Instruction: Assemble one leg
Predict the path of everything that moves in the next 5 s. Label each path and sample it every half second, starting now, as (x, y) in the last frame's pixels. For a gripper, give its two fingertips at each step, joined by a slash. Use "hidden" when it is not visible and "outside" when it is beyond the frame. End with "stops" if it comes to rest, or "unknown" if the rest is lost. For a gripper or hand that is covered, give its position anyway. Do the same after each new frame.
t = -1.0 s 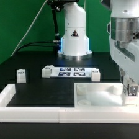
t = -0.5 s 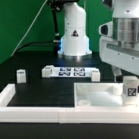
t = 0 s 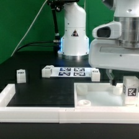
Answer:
gripper: (117, 85)/outside (120, 87)/(138, 88) (123, 87)/(135, 88) (126, 85)/(135, 89) (127, 85)/(132, 90) (124, 84)/outside (121, 85)/outside (119, 87)/outside (124, 88)/outside (126, 87)/(138, 89) (127, 87)/(135, 90)

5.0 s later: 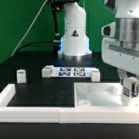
gripper: (127, 87)/(135, 90) (129, 87)/(131, 91) (127, 85)/(135, 94) (121, 85)/outside (117, 87)/outside (123, 88)/(137, 89) (124, 88)/(136, 89) (125, 87)/(135, 91) (128, 87)/(132, 91) (131, 87)/(130, 90) (130, 86)/(129, 91)

